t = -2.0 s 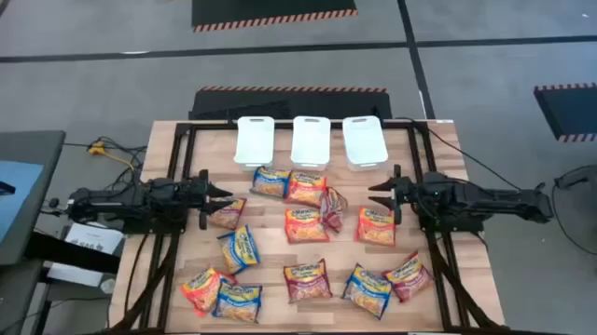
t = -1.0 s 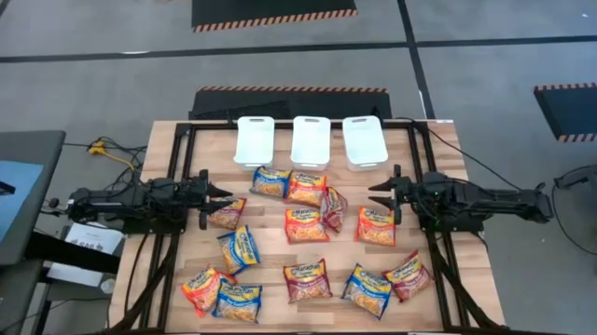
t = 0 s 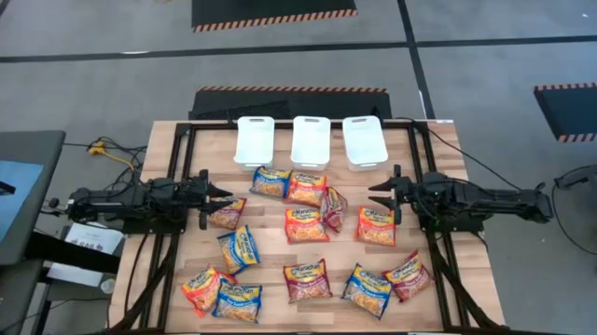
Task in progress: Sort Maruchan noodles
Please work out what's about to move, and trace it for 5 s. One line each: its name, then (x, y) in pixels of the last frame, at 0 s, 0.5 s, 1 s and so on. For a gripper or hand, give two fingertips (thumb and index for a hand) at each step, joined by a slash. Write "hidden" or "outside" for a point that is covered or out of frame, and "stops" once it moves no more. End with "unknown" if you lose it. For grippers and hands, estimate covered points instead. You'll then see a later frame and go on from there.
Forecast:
robot's left gripper: (233, 196)/(234, 203) (233, 193)/(234, 199) (228, 173)/(230, 177) (224, 165)/(226, 169) (220, 171)/(221, 177) (227, 188)/(228, 198) (240, 203)/(236, 224) (247, 217)/(242, 236) (248, 227)/(242, 245) (247, 234)/(243, 247) (246, 244)/(246, 244)

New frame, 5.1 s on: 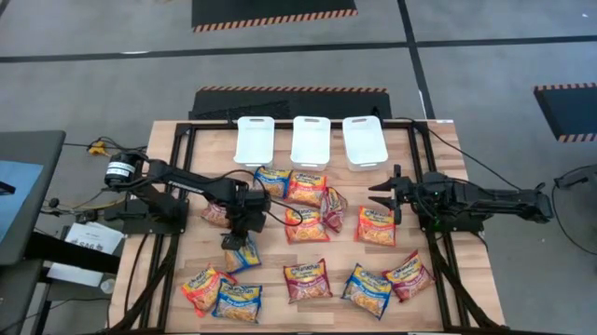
blue Maruchan noodle packet: (242, 252) (253, 241) (259, 204) (264, 150) (263, 116) stops
robot's left gripper: (246, 244)/(246, 244) (254, 235)/(254, 235) (256, 200)/(256, 200) (256, 140)/(256, 140) (254, 109)/(254, 109) (259, 111)/(259, 111) (258, 113)/(258, 113) (256, 115)/(259, 116) (253, 116)/(260, 117) (248, 109)/(255, 110) (234, 115)/(243, 118)

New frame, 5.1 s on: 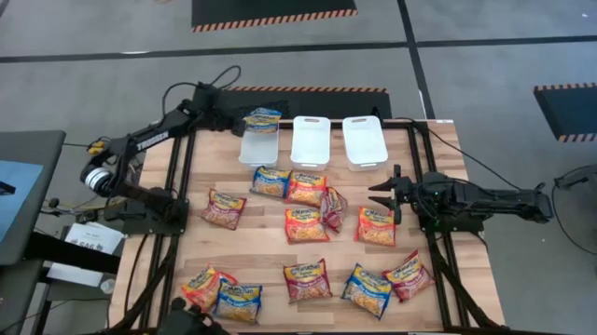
blue Maruchan noodle packet: (262, 120) (264, 122) (264, 127) stops
robot's left gripper: (236, 120)/(244, 124) (248, 124)/(256, 126) (248, 131)/(257, 132) (249, 127)/(257, 128) (252, 120)/(260, 122) (251, 121)/(258, 130) (252, 125)/(258, 134) (253, 127)/(260, 135) (254, 118)/(262, 126) (246, 115)/(255, 121) (248, 110)/(256, 117)

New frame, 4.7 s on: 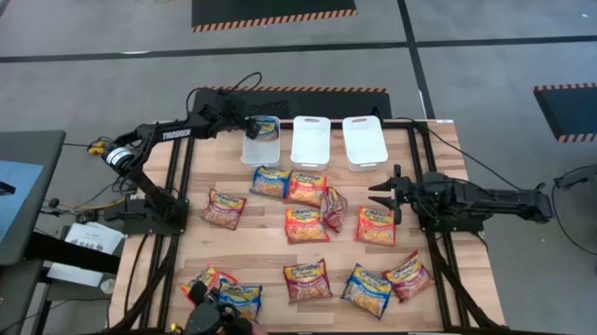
robot's left gripper: (247, 113)/(255, 119) (251, 110)/(259, 116) (266, 132)/(271, 140) (284, 166)/(286, 177) (284, 178)/(289, 186) (286, 183)/(291, 190) (286, 183)/(291, 191) (286, 187)/(291, 195) stops
robot's right gripper: (368, 198)/(369, 189) (368, 198)/(369, 189) (368, 198)/(369, 189) (368, 197)/(369, 188) (368, 196)/(368, 188) (390, 160)/(388, 154) (379, 135)/(382, 126) (345, 145)/(349, 132) (330, 180)/(327, 168) (329, 209)/(322, 200) (332, 208)/(325, 200)

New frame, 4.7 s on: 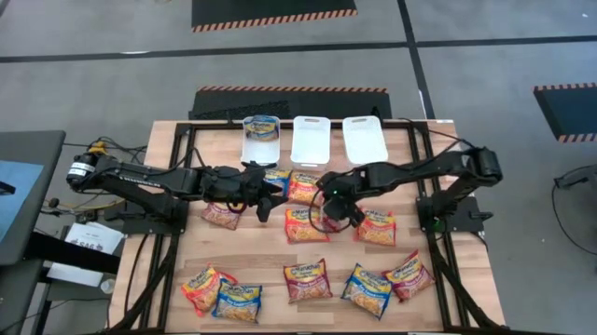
maroon Maruchan noodle packet: (333, 208) (333, 205) (332, 203) (338, 183) (350, 142) (360, 113) (361, 117) (359, 122) stops
hand on the right: outside outside outside outside outside (401, 327)/(411, 318) (399, 317)/(407, 308) (392, 313)/(398, 302) (389, 312)/(396, 301) (391, 309)/(399, 297) (392, 306)/(401, 295)
robot's left gripper: (283, 189)/(288, 198) (282, 189)/(287, 198) (280, 189)/(286, 198) (280, 181)/(285, 190) (277, 165)/(284, 173) (270, 145)/(278, 152) (264, 133)/(272, 138) stops
robot's right gripper: (329, 213)/(322, 204) (331, 206)/(327, 200) (327, 200)/(327, 200) (331, 178)/(331, 177) (352, 131)/(352, 131) (363, 111)/(363, 111) (360, 113)/(361, 113) (357, 122)/(357, 119) (353, 125)/(355, 118) (353, 123)/(355, 112) (354, 121)/(356, 111)

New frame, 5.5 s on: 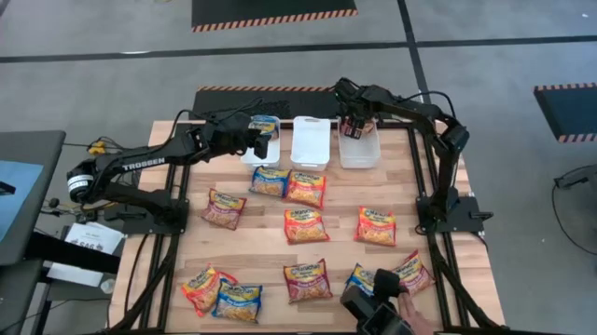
robot's left gripper: (262, 130)/(271, 135) (262, 130)/(271, 135) (262, 130)/(271, 135) (262, 130)/(271, 135) (263, 131)/(271, 136) (260, 147)/(267, 152) (256, 206)/(258, 211) (247, 226)/(248, 235) (265, 242)/(266, 251) (296, 249)/(297, 257) (304, 217)/(306, 227)
robot's right gripper: (357, 121)/(360, 111) (357, 118)/(360, 108) (355, 115)/(358, 105) (363, 115)/(366, 105) (358, 111)/(363, 101) (352, 110)/(359, 100) (345, 139)/(352, 127) (339, 164)/(345, 151) (338, 170)/(344, 157) stops

